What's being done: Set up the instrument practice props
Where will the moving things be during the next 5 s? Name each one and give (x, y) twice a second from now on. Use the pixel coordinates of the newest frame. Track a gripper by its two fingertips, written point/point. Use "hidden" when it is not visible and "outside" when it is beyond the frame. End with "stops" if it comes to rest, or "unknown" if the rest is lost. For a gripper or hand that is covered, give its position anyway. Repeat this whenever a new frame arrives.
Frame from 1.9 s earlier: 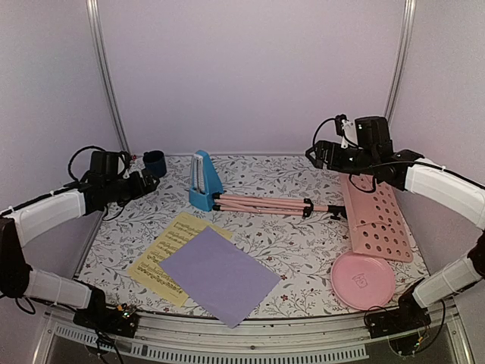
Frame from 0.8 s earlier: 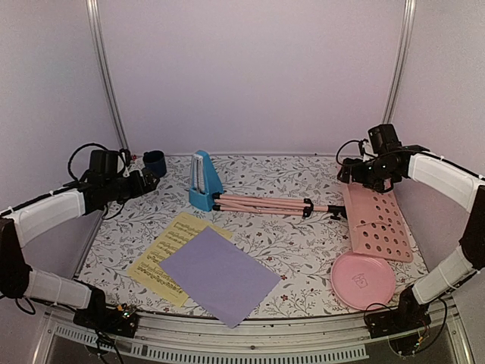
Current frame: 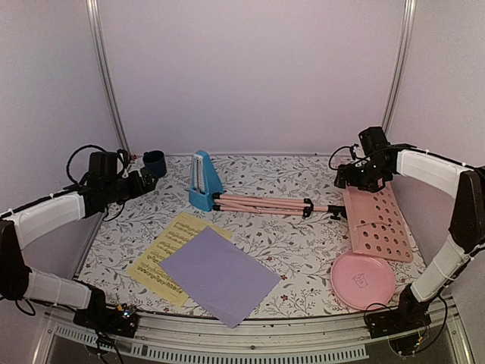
pink music stand: (355, 212) (355, 212) (356, 209) (364, 197) (382, 148) (362, 88) (328, 63) (306, 56) (298, 55) (286, 59) (281, 61)
robot's left gripper: (135, 189)/(157, 178) (136, 189)/(158, 178) (137, 189)/(159, 178) (137, 189)/(159, 178) (136, 182)/(157, 171) (137, 167)/(157, 160) (174, 155)/(187, 163) (239, 175)/(245, 182) (258, 164)/(260, 166) (260, 163)/(262, 165) (260, 157)/(266, 162)
robot's right gripper: (335, 184)/(358, 187) (337, 192)/(347, 194) (342, 191)/(342, 191) (351, 185)/(351, 185) (359, 136)/(359, 136) (334, 104)/(334, 104) (305, 81)/(305, 81) (282, 81)/(282, 81) (276, 83)/(276, 83) (263, 92)/(263, 92) (258, 98)/(258, 98)

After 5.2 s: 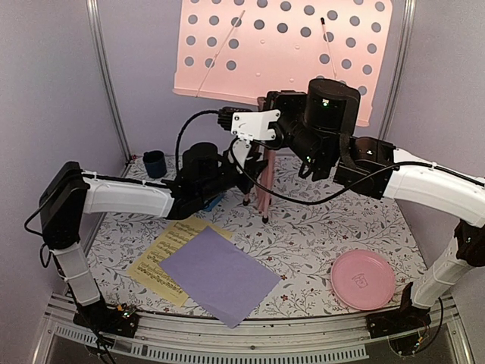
robot's left gripper: (260, 156)/(268, 163) (261, 155)/(277, 171) (261, 162)/(276, 179) (252, 172)/(260, 181) (260, 166)/(265, 170) (258, 166)/(268, 174) (257, 161)/(275, 175) (257, 163)/(273, 175) (248, 172)/(264, 187) (238, 168)/(254, 181) (245, 164)/(258, 174)

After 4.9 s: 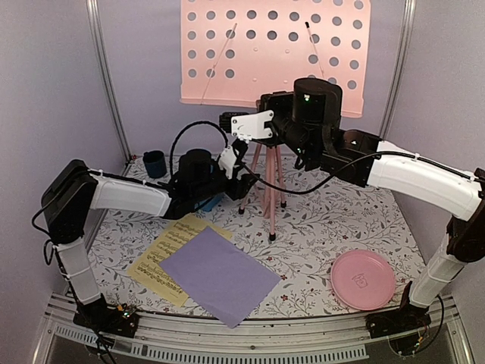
pink music stand: (274, 61) (274, 61) (274, 60) (274, 62) (274, 62) (274, 62) (273, 62) (272, 62) (272, 61) (282, 61) (294, 63)
robot's left gripper: (244, 165)/(258, 176) (253, 165)/(258, 169) (254, 166)/(257, 168) (253, 166)/(256, 169) (252, 166)/(255, 168) (252, 166)/(255, 168) (252, 166)/(255, 168) (252, 166)/(255, 168) (252, 165)/(255, 168) (257, 166)/(260, 168) (272, 167)/(274, 170)
robot's right gripper: (260, 101)/(260, 101) (260, 99)/(260, 97) (259, 99)/(260, 91) (247, 107)/(254, 69) (226, 165)/(249, 123) (268, 198)/(288, 183) (270, 180)/(287, 172) (268, 180)/(281, 175) (266, 179)/(269, 178) (275, 182)/(277, 181) (293, 187)/(295, 186)

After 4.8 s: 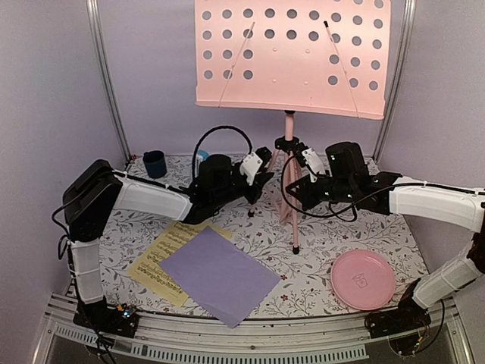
pink music stand: (292, 63) (298, 64) (306, 63) (304, 64) (293, 63) (282, 61) stops
robot's left gripper: (266, 169)/(269, 172) (278, 163)/(281, 166) (277, 164)/(279, 167) (268, 159)/(270, 162) (252, 154)/(259, 163) (238, 139)/(252, 155) (242, 172)/(256, 186) (262, 213)/(274, 225) (269, 217)/(281, 226) (273, 215)/(281, 219) (275, 215)/(278, 217)
robot's right gripper: (288, 188)/(291, 187) (298, 185)/(300, 184) (300, 186)/(302, 185) (287, 183)/(289, 182) (272, 184)/(286, 179) (286, 180)/(309, 171) (293, 176)/(315, 167) (289, 166)/(306, 156) (282, 163)/(295, 153) (280, 165)/(289, 157) (282, 164)/(286, 160)

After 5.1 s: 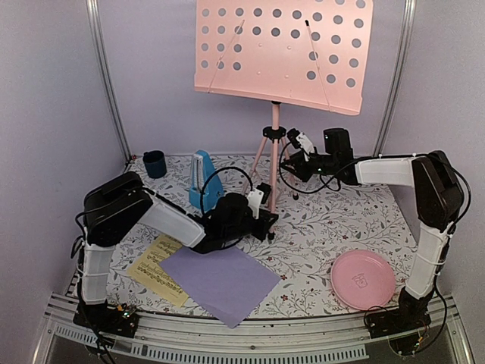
pink music stand: (283, 61) (283, 58) (292, 61) (301, 63) (297, 58) (297, 58) (296, 61) (298, 63) (300, 64) stops
robot's left gripper: (274, 216)/(277, 217) (270, 219)/(273, 221) (267, 227)/(270, 228) (268, 231)/(271, 233) (272, 225)/(275, 226) (263, 212)/(267, 214) (260, 218)/(263, 220) (261, 226)/(264, 228) (266, 228)/(269, 230) (253, 234)/(266, 247) (235, 171)/(249, 186)
robot's right gripper: (283, 164)/(285, 161) (286, 166)/(289, 164) (296, 174)/(298, 171) (306, 179)/(309, 177) (309, 172)/(312, 170) (304, 165)/(307, 163) (304, 167)/(306, 165) (307, 172)/(309, 170) (308, 175)/(315, 170) (309, 169)/(325, 158) (304, 172)/(324, 158)

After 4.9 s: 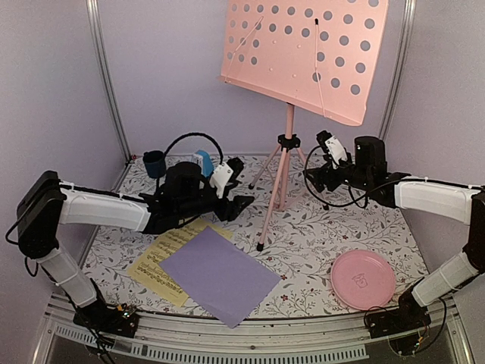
pink music stand: (302, 64) (302, 64) (302, 64) (298, 63) (286, 61) (272, 60) (266, 60) stops
blue metronome: (205, 184) (205, 184) (205, 184) (205, 184) (205, 184) (204, 185) (197, 188) (193, 190) stops
robot's left gripper: (238, 184)/(252, 199) (253, 153)/(263, 167) (265, 151)/(271, 161) (268, 157)/(269, 159) (253, 157)/(255, 159) (245, 154)/(247, 156) (239, 159)/(241, 161) (237, 161)/(240, 163) (229, 149)/(245, 167) (223, 194)/(238, 217) (224, 283)/(225, 311)
robot's right gripper: (304, 172)/(324, 158) (303, 175)/(319, 163) (302, 170)/(314, 160) (303, 170)/(310, 165) (294, 165)/(296, 163) (286, 158)/(288, 156) (280, 160)/(281, 157) (278, 161)/(281, 155) (286, 155)/(301, 136) (302, 161)/(323, 143) (293, 186)/(311, 167)

